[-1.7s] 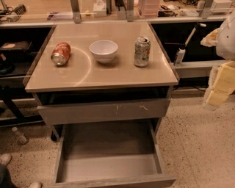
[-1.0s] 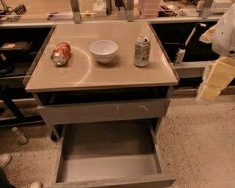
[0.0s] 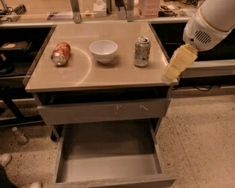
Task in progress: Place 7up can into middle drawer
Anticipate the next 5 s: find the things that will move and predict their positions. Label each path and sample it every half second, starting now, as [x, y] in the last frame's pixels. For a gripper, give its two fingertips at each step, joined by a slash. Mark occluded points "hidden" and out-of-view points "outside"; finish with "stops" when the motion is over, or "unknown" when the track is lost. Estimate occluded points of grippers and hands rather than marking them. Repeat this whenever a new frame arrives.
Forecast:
silver and green 7up can: [142, 52] [142, 52] [142, 52] [142, 52] [142, 52] [142, 52] [142, 52] [139, 52] [136, 53] [138, 53] [144, 52]
robot gripper with yellow fingers: [166, 80]/[185, 39] [153, 70]/[179, 37] [144, 61]/[172, 34] [138, 55]/[167, 31] [136, 55]/[165, 32] [124, 50]/[155, 31] [119, 48]/[149, 32] [121, 48]/[144, 36] [124, 47]/[140, 40] [127, 46]/[141, 40] [132, 44]/[147, 39]

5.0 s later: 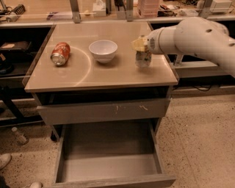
silver and green 7up can: [144, 52] [155, 67] [157, 82] [155, 96] [152, 109] [149, 120] [148, 122] [145, 126] [143, 127] [136, 137] [132, 142]
robot gripper with yellow fingers: [132, 44]/[147, 39] [141, 58]/[157, 51] [143, 72]/[159, 65] [142, 86]/[157, 79] [140, 98]/[155, 93] [137, 109]/[152, 103] [137, 112]/[151, 106] [135, 115]/[149, 110] [134, 117]/[147, 112] [128, 127]/[141, 123] [124, 131]/[137, 128]

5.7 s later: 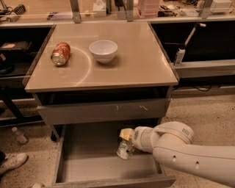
silver and green 7up can: [127, 145] [122, 143] [120, 142] [118, 143] [115, 146] [113, 150] [111, 149] [112, 147] [113, 147] stops
robot gripper with yellow fingers: [120, 134]/[134, 131] [116, 131]/[130, 132] [115, 131]/[128, 132] [114, 132]/[126, 134] [112, 135]/[124, 138] [110, 139]/[122, 142] [109, 139]/[121, 142] [110, 136]/[122, 140] [111, 137]/[123, 141] stops

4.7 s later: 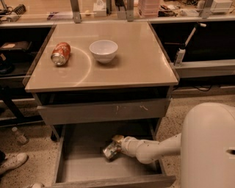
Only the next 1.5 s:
robot gripper with yellow fingers: [112, 138]/[123, 142] [112, 138]/[123, 142] [111, 135]/[124, 144] [109, 131]/[125, 146]

